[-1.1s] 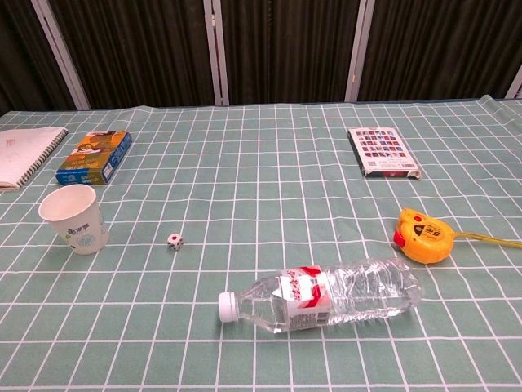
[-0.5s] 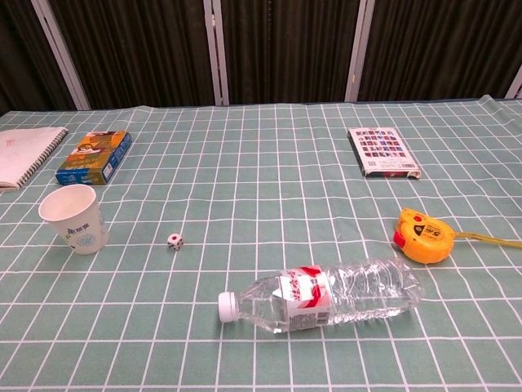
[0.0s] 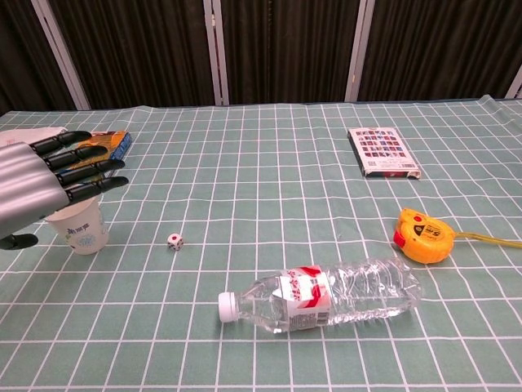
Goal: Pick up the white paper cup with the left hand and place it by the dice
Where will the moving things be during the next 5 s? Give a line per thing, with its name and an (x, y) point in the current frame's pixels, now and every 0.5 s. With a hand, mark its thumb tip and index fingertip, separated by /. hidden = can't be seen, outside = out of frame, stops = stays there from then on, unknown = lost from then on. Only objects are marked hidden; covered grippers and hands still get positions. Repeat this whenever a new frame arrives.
white paper cup: (76, 220) (76, 220) (71, 217) (57, 196) (59, 212) (76, 207) (80, 206) (78, 210) (81, 200) (99, 178) (150, 184)
left robot hand: (37, 240)/(128, 180) (54, 236)/(133, 203) (55, 235)/(104, 203) (57, 219)/(75, 180) (57, 232)/(78, 192) (46, 230)/(83, 150) (60, 228)/(122, 162) (71, 235)/(130, 188) (77, 221)/(110, 184) (107, 187)/(116, 147) (147, 181)/(150, 150)

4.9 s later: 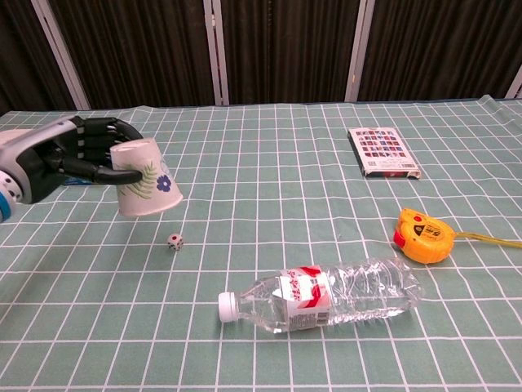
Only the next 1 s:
white paper cup: (145, 179) (167, 203) (175, 225)
left robot hand: (142, 176)/(145, 145) (166, 203)/(167, 170) (171, 223)/(174, 153)

